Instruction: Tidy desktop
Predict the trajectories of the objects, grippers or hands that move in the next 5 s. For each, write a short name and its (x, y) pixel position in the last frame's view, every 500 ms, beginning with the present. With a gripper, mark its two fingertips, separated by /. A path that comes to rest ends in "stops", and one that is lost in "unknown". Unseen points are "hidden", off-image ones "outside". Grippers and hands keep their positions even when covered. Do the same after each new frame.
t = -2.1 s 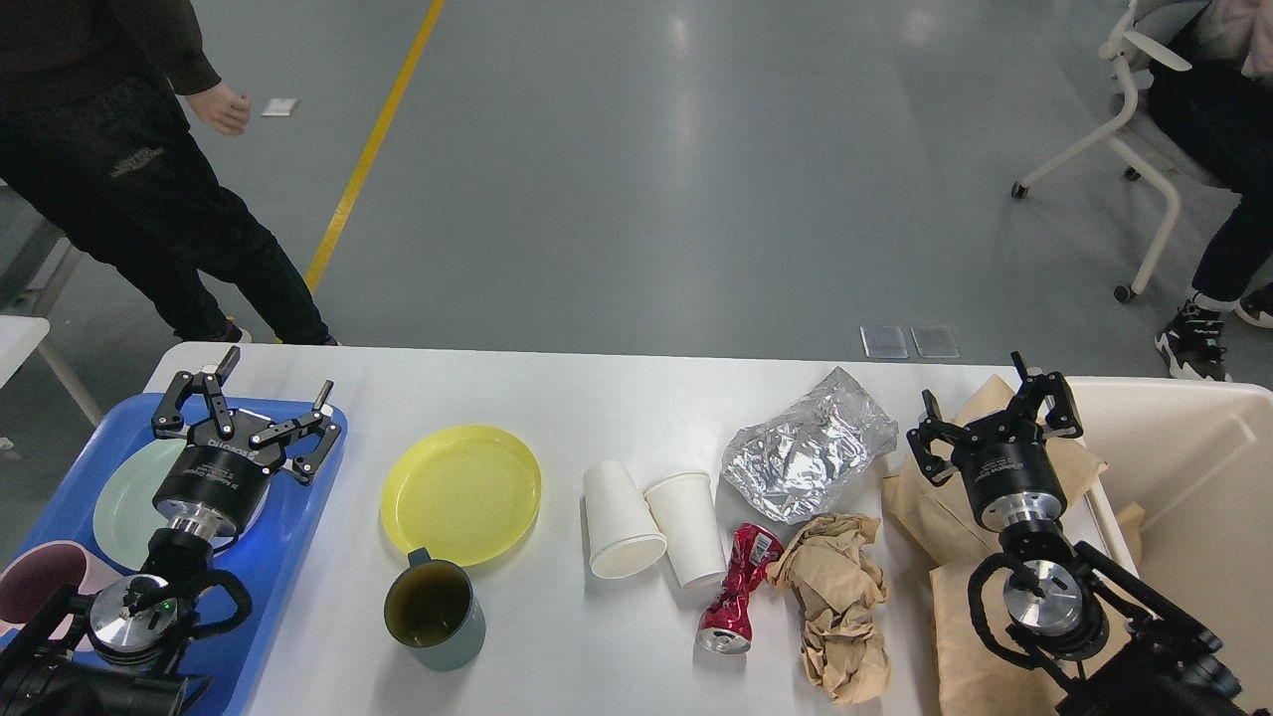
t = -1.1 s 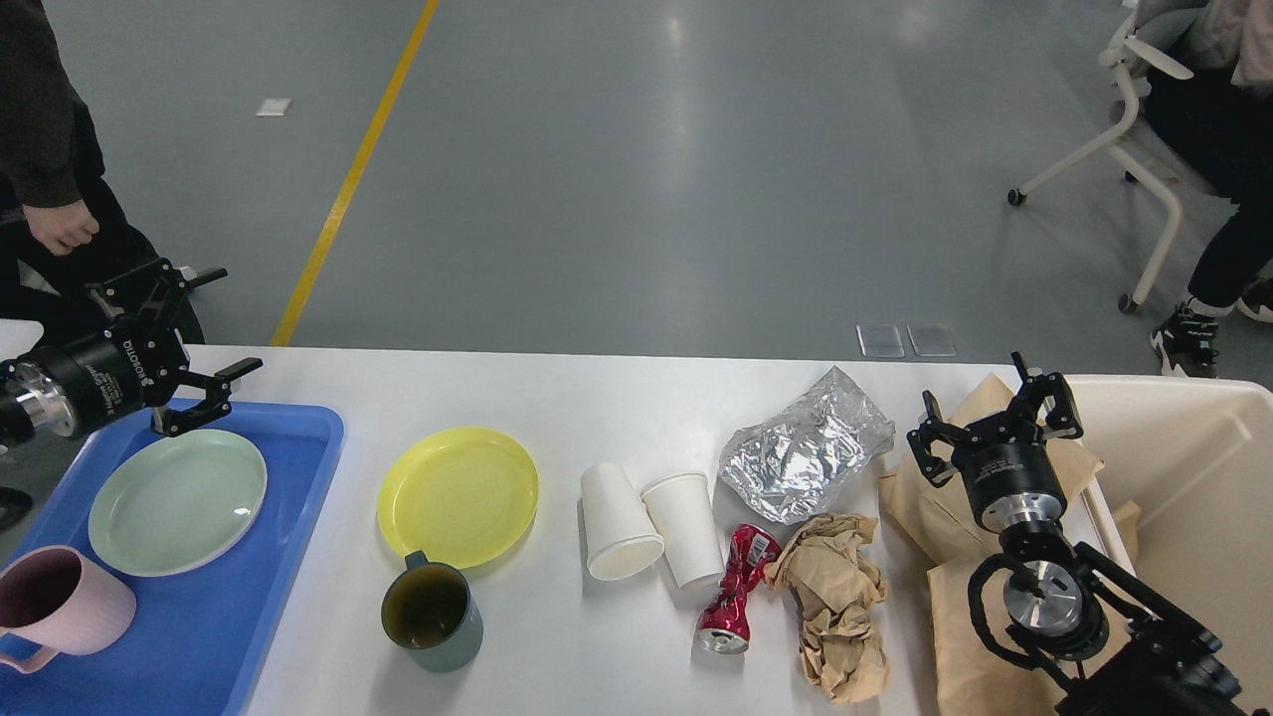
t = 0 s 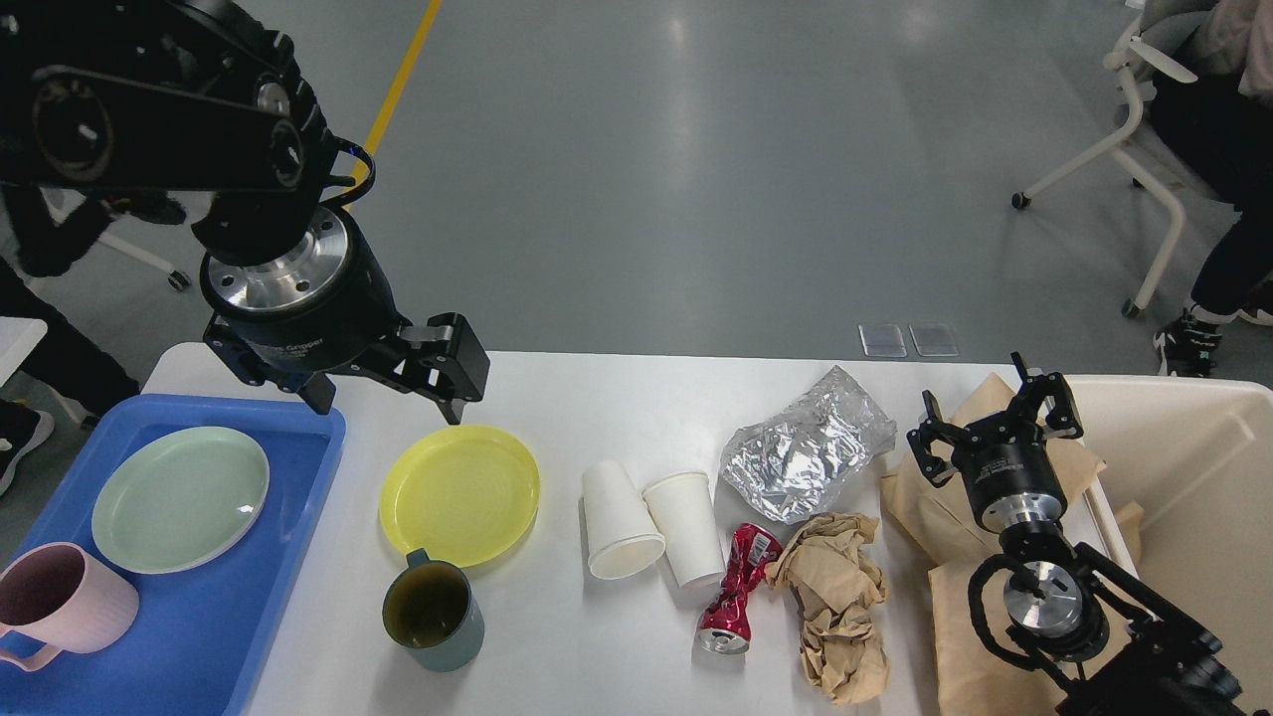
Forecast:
dark teal mug: (434, 611) (434, 611) (434, 611) (434, 611) (434, 611) (429, 608) (405, 597) (332, 556) (241, 523) (158, 523) (131, 610)
robot's left gripper: (453, 400)/(337, 392) (411, 437)/(288, 438) (394, 496)/(289, 506) (410, 600)/(326, 619) (417, 631)/(364, 644) (395, 638)/(395, 638) (375, 622)/(375, 622) (322, 514)/(322, 514) (278, 447)/(278, 447) (101, 566)/(101, 566) (65, 647)/(64, 647)

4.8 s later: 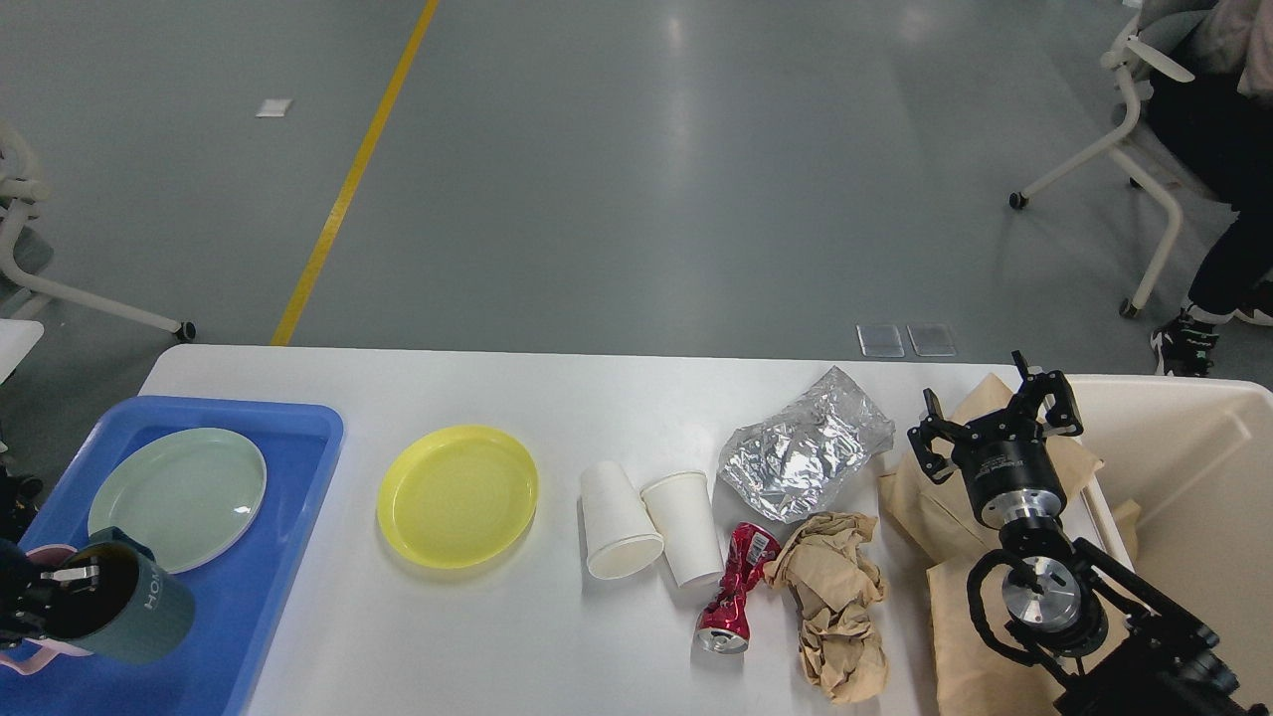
dark teal mug: (125, 601) (140, 626) (149, 641) stops
robot's left gripper: (73, 635)/(73, 635) (97, 655)/(96, 655) (152, 637)/(55, 676) (133, 639)/(32, 681) (118, 520)/outside (335, 371)/(209, 386) (404, 407)/(303, 434) (373, 494)/(292, 538) (409, 531)/(354, 585) (416, 499)/(369, 553) (416, 515)/(388, 546)

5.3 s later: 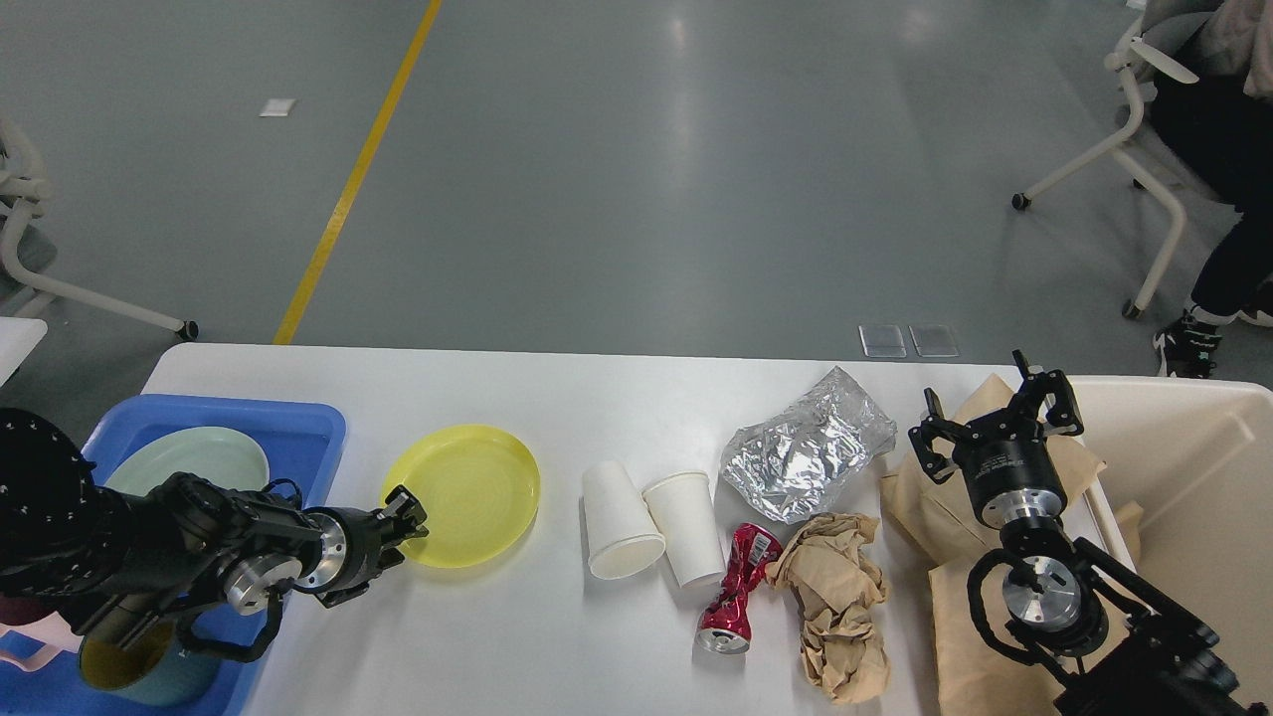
yellow plate: (459, 495) (467, 505) (454, 509) (439, 484) (398, 401) (296, 349) (155, 421) (165, 475) (155, 478) (167, 487) (179, 495)
robot's left gripper: (413, 536)/(402, 549) (404, 558)/(404, 558) (389, 560)/(389, 560) (369, 540)/(369, 540) (300, 419)/(300, 419) (199, 407)/(199, 407) (52, 498)/(52, 498) (94, 537)/(92, 540) (77, 494)/(20, 560) (102, 443)/(42, 516) (196, 338)/(193, 420)

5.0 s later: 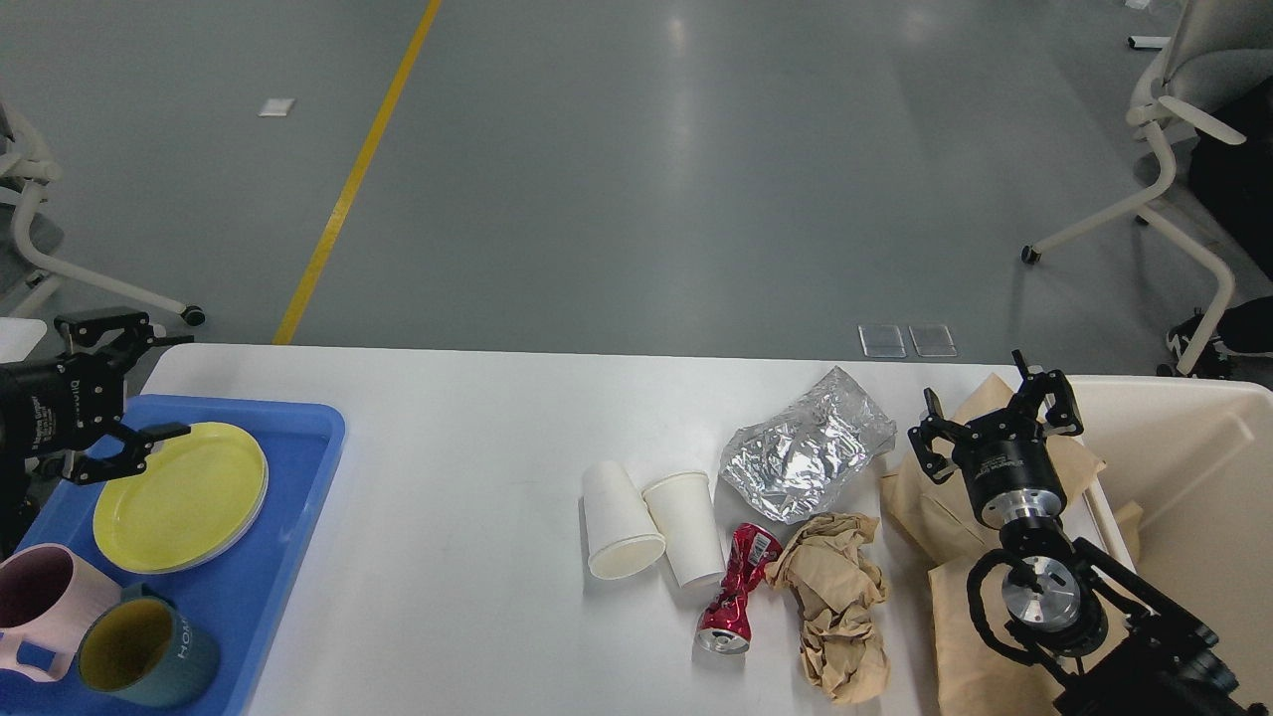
robot's left gripper: (199, 335)/(197, 418) (238, 246)/(307, 306) (262, 301)/(344, 345) (250, 309)/(338, 344) (218, 341)/(307, 375) (208, 341)/(300, 372) (224, 365)/(313, 394) stops
robot's right gripper: (1015, 353)/(936, 388) (1015, 353)/(936, 388) (1015, 353)/(936, 388) (1015, 353)/(936, 388) (1016, 353)/(936, 388) (1015, 353)/(936, 388) (1015, 353)/(936, 388) (1016, 353)/(936, 388) (1016, 353)/(936, 388) (1013, 351)/(935, 387) (1018, 318)/(941, 360)

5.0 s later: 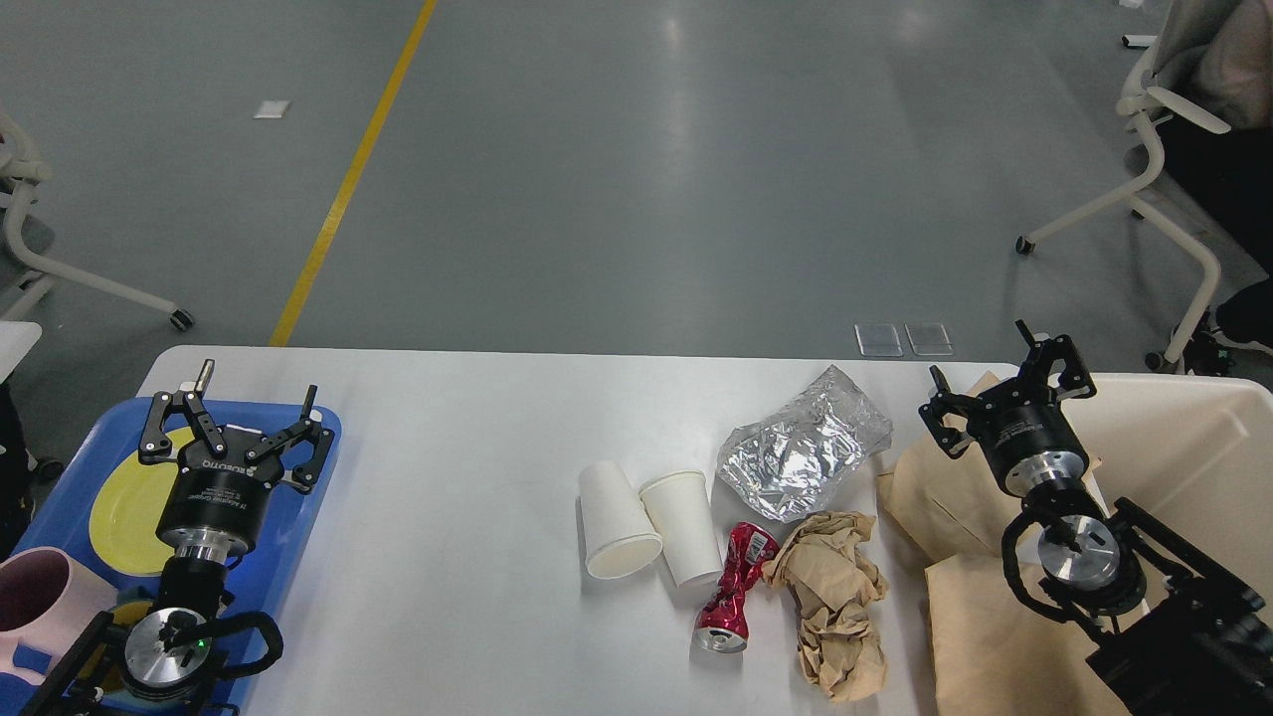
brown paper bag: (1042, 644) (1042, 644) (1042, 644) (1042, 644) (1042, 644) (1042, 644) (1042, 644) (1042, 644) (1042, 644) (1034, 645) (1002, 646)
robot's right gripper: (1018, 319)/(941, 361) (1018, 320)/(942, 362) (984, 335)/(914, 381) (988, 282)/(918, 331) (1013, 269)/(949, 326) (976, 250)/(977, 324) (904, 292)/(979, 335) (1066, 479)/(1200, 497) (1141, 602)/(1260, 632) (1106, 665)/(1203, 692) (1045, 649)/(1134, 679)

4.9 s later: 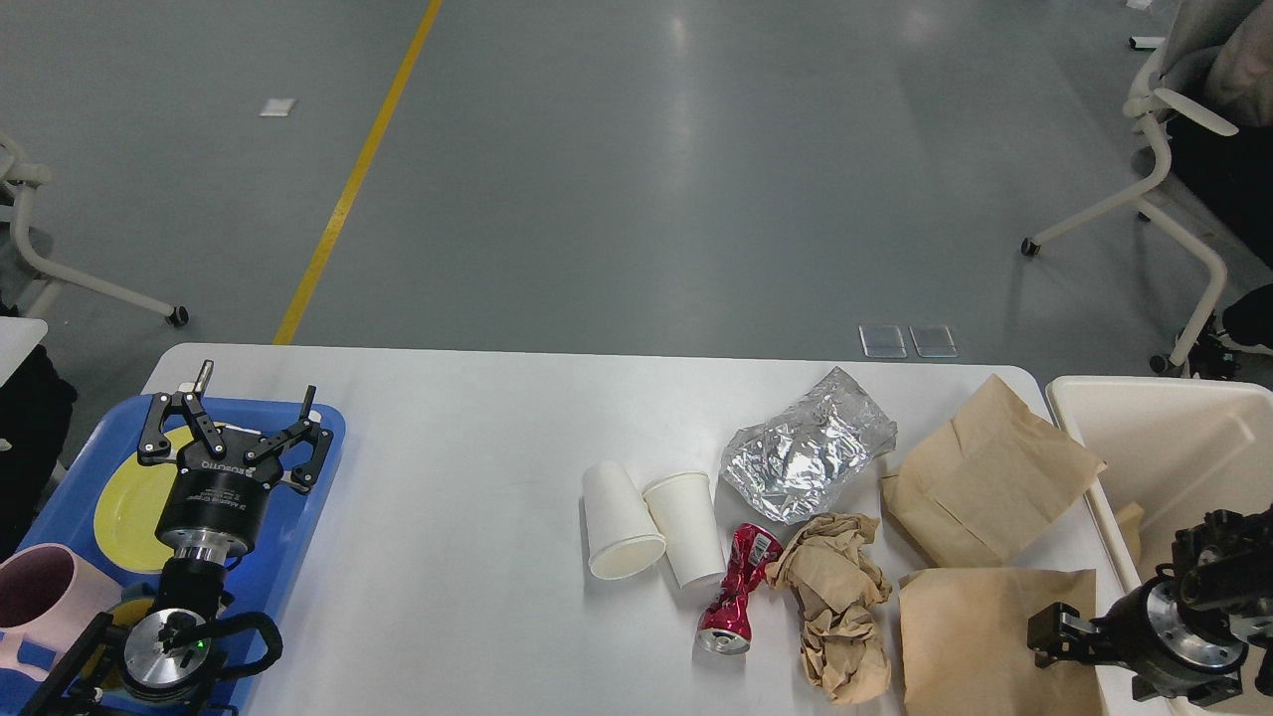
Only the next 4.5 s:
brown paper bag: (1000, 648) (1005, 647) (1000, 671) (1010, 656) (1069, 592) (1164, 459) (1225, 453) (1213, 541) (1205, 578) (1200, 627)
robot's right gripper: (1044, 656)/(1133, 686) (1040, 660)/(1108, 684) outside (1058, 694)/(1058, 694) (1134, 558)/(1134, 558) (1234, 441)/(1234, 441) outside outside (1242, 590)/outside (1238, 575)/outside

